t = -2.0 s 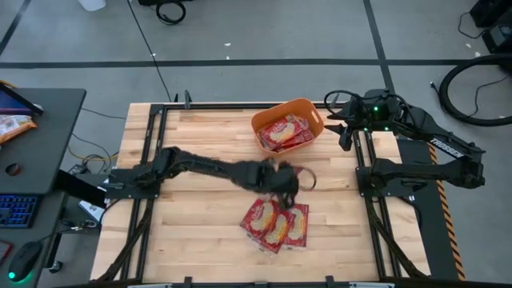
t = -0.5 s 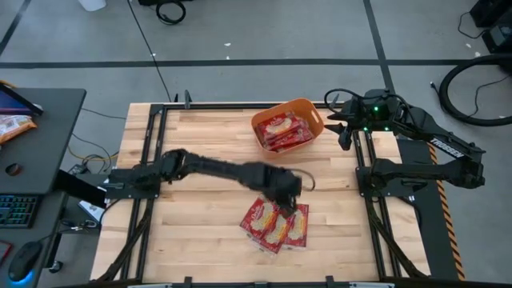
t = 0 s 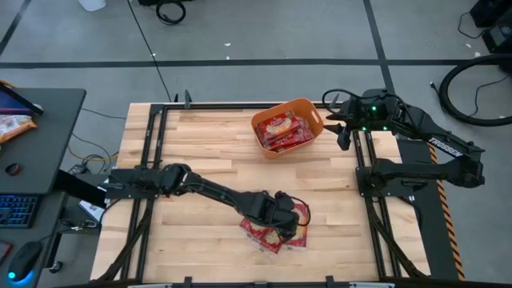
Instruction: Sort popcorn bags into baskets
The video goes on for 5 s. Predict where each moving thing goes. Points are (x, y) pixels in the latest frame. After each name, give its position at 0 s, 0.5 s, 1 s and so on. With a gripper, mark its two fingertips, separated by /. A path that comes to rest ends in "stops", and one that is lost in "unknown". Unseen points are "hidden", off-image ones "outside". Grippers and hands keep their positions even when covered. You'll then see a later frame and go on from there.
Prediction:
red popcorn bag: (260, 218) (258, 217) (254, 214) (270, 196) (279, 170) (280, 130) (285, 133) stops
robot's left gripper: (278, 211)/(287, 223) (272, 213)/(280, 225) (270, 217)/(270, 218) (277, 203)/(277, 203) (297, 151)/(297, 151) (289, 110)/(289, 110) (279, 125)/(280, 127) (288, 149)/(290, 153) (278, 170)/(278, 172) (256, 177)/(256, 177) (244, 196)/(244, 197)
robot's right gripper: (323, 127)/(326, 118) (323, 127)/(326, 119) (323, 126)/(325, 118) (322, 127)/(325, 118) (323, 127)/(325, 119) (324, 126)/(326, 118) (324, 125)/(327, 117) (323, 138)/(323, 130) (318, 172)/(316, 163) (306, 208)/(304, 199) (295, 235)/(290, 226)

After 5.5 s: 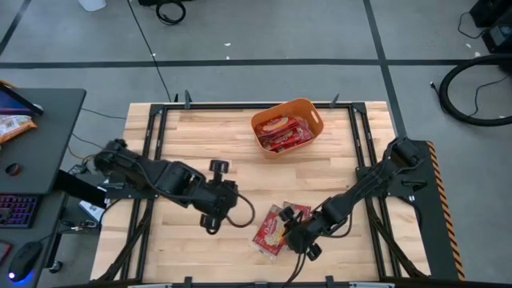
red popcorn bag: (274, 230) (274, 227) (273, 225) (275, 209) (279, 167) (281, 129) (277, 131) (274, 128) (278, 126) stops
robot's left gripper: (233, 195)/(232, 195) (213, 185)/(213, 186) (199, 169)/(200, 170) (202, 171)/(202, 171) (205, 161)/(205, 162) (205, 143)/(205, 143) (205, 138)/(205, 139) (206, 142)/(207, 143) (206, 143)/(207, 143) (207, 143)/(207, 144) (208, 148)/(209, 148)
robot's right gripper: (289, 245)/(283, 237) (287, 245)/(281, 237) (285, 239)/(281, 233) (282, 224)/(281, 224) (287, 169)/(287, 169) (288, 131)/(288, 131) (283, 139)/(283, 139) (286, 139)/(286, 139) (285, 132)/(284, 132) (287, 135)/(286, 129) (291, 178)/(288, 171)

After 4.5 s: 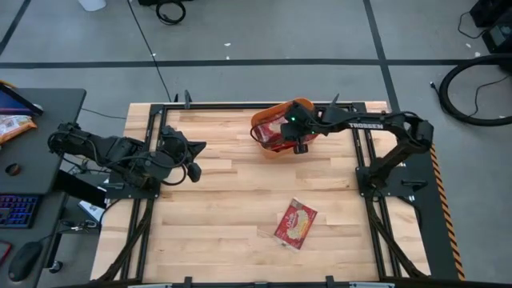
red popcorn bag: (295, 224) (295, 224) (295, 224) (295, 224) (296, 225) (296, 225) (295, 224) (295, 221) (296, 203) (294, 160) (287, 128)
robot's left gripper: (207, 143)/(207, 144) (208, 148)/(209, 148) (209, 151)/(210, 152) (210, 158)/(211, 159) (210, 159)/(210, 159) (209, 159)/(209, 159) (208, 159)/(209, 159) (208, 160)/(209, 161) (208, 159)/(208, 159) (208, 157)/(208, 157) (207, 153)/(208, 154)
robot's right gripper: (287, 135)/(286, 129) (291, 178)/(288, 171) (307, 223)/(302, 217) (309, 233)/(305, 228) (309, 230)/(304, 225) (311, 232)/(307, 227) (309, 229)/(305, 224) (307, 227)/(307, 226) (309, 208)/(309, 208) (306, 160)/(306, 160) (297, 124)/(297, 124)

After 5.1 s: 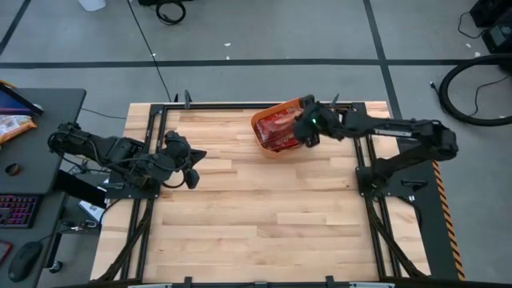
robot's left gripper: (207, 153)/(208, 154) (207, 153)/(208, 154) (201, 149)/(202, 150) (185, 142)/(185, 142) (183, 143)/(183, 143) (193, 153)/(193, 153) stops
robot's right gripper: (296, 119)/(296, 119) (290, 128)/(290, 127) (291, 125)/(290, 121) (296, 139)/(296, 133) (305, 143)/(305, 138) (314, 143)/(314, 139) (315, 146)/(315, 143) (315, 142)/(317, 139) stops

